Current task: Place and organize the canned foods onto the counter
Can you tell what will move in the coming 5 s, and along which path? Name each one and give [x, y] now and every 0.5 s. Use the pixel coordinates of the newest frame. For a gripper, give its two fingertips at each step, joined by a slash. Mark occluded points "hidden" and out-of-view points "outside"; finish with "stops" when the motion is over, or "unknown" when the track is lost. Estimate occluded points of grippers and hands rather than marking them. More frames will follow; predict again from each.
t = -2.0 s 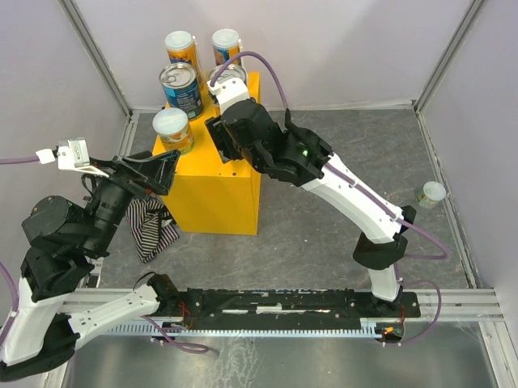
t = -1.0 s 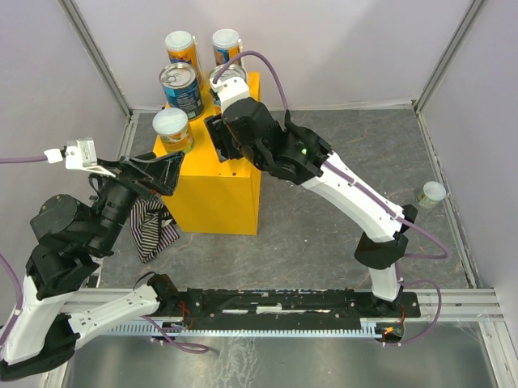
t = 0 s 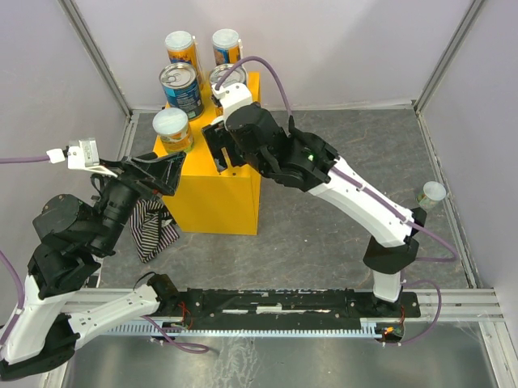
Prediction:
robot's left gripper: [157, 152]/[184, 151] [156, 152]/[183, 150] [153, 148]/[179, 146] [144, 147]/[171, 142] [138, 140]/[170, 135] [147, 132]/[184, 129] [154, 128]/[193, 128] [151, 130]/[189, 129] [169, 139]/[203, 141] [170, 137]/[203, 140] [175, 134]/[207, 138]
robot's right gripper: [215, 150]/[243, 135] [226, 158]/[256, 141] [268, 151]/[302, 139] [332, 139]/[366, 140] [366, 145]/[397, 153] [360, 132]/[392, 139] [388, 133]/[416, 145] [430, 158]/[453, 179] [431, 173]/[447, 195] [427, 183]/[441, 204] [427, 182]/[439, 203]

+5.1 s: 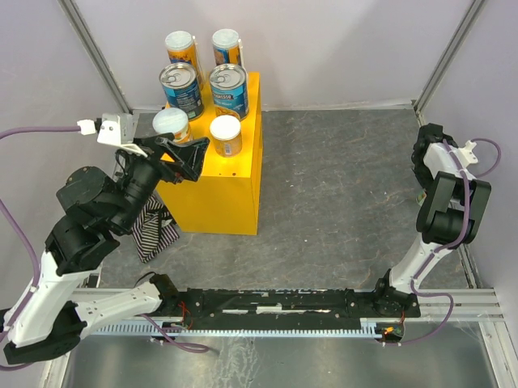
green-labelled can with white lid: [431, 195] [431, 195] [430, 194] [418, 190] [368, 184] [325, 199] [309, 207] hidden hidden [308, 209] [303, 201]
robot's left gripper: [175, 134]/[208, 138] [179, 132]/[212, 136] [180, 131]/[213, 135] [175, 132]/[207, 136] [166, 136]/[198, 141] [158, 142]/[189, 148] [161, 147]/[190, 154] [170, 149]/[199, 157] [180, 159]/[209, 167] [179, 167]/[206, 173] [176, 166]/[203, 172]
robot's right gripper: [426, 183]/[439, 203] [429, 180]/[441, 201] [431, 185]/[442, 203] [420, 181]/[433, 195] [364, 173]/[382, 181] [315, 190]/[335, 191] [300, 207]/[320, 203] [296, 214]/[322, 208] [298, 215]/[323, 210] [299, 208]/[319, 205] [296, 207]/[317, 201]

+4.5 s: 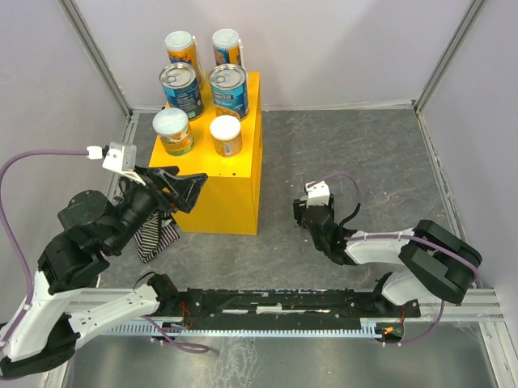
green-labelled can with white lid: [308, 209] [303, 200] [296, 189] [288, 171] [279, 153] [259, 137] [232, 124] [225, 121] [223, 117] [223, 113] [224, 111]
robot's left gripper: [179, 167]/[206, 173] [176, 166]/[203, 172] [173, 165]/[200, 170] [167, 168]/[191, 173] [170, 174]/[193, 179] [172, 175]/[194, 180] [172, 176]/[195, 182] [174, 176]/[198, 182] [177, 176]/[201, 182] [179, 176]/[204, 183] [180, 177]/[206, 184]
robot's right gripper: [298, 208]/[318, 204] [294, 202]/[315, 196] [285, 188]/[309, 179] [281, 175]/[308, 164] [270, 157]/[300, 145] [247, 139]/[279, 126] [217, 124]/[250, 110] [214, 120]/[245, 106] [210, 115]/[240, 102] [211, 107]/[242, 95] [209, 110]/[238, 98]

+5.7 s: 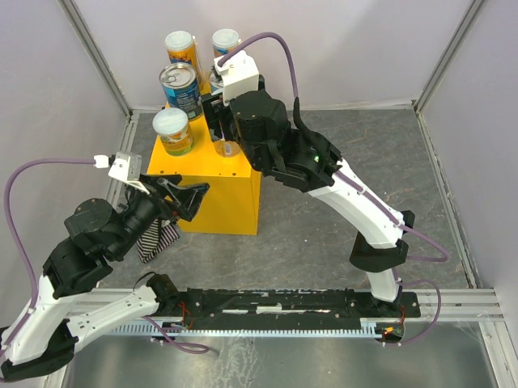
robot's right gripper: [211, 110]/[241, 98] [210, 110]/[239, 99] [211, 108]/[240, 97] [209, 109]/[240, 97] [209, 111]/[240, 99] [202, 111]/[235, 98] [201, 109]/[234, 97] [201, 107]/[232, 95] [198, 107]/[229, 95] stops

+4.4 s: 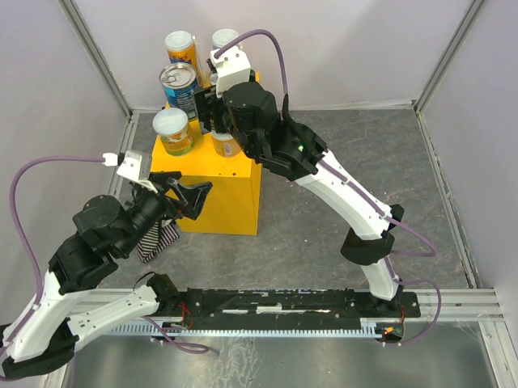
robot's left gripper: [182, 172]/[210, 181] [182, 172]/[211, 181] [182, 172]/[211, 181] [182, 172]/[211, 181] [182, 172]/[211, 181] [182, 172]/[211, 181] [182, 172]/[211, 181] [182, 172]/[211, 181] [180, 172]/[208, 181] [171, 173]/[199, 180] [140, 173]/[169, 173]
robot's right gripper: [198, 107]/[229, 95] [198, 107]/[228, 96] [193, 110]/[229, 96] [193, 110]/[229, 97] [194, 112]/[229, 98] [194, 114]/[229, 100] [196, 115]/[232, 101] [199, 119]/[235, 104] [201, 121]/[237, 106] [206, 135]/[243, 117] [238, 144]/[278, 127]

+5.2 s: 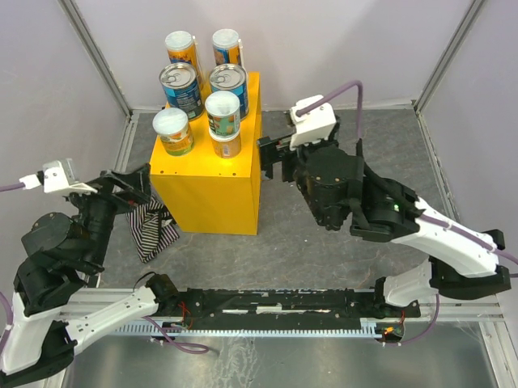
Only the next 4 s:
robot's left gripper: [116, 172]/[147, 163] [91, 147]/[129, 135] [83, 69]/[137, 61] [104, 18]/[159, 17] [40, 83]/[67, 56] [98, 169]/[117, 147] [110, 181]/[130, 163] [116, 179]/[137, 163] [118, 180]/[139, 165]
robot's right gripper: [261, 143]/[303, 130] [316, 125]/[359, 122] [317, 115]/[356, 112] [342, 109]/[378, 112] [343, 116]/[377, 119] [345, 137]/[376, 141] [345, 157]/[374, 164] [365, 165]/[395, 173] [367, 162]/[397, 170]

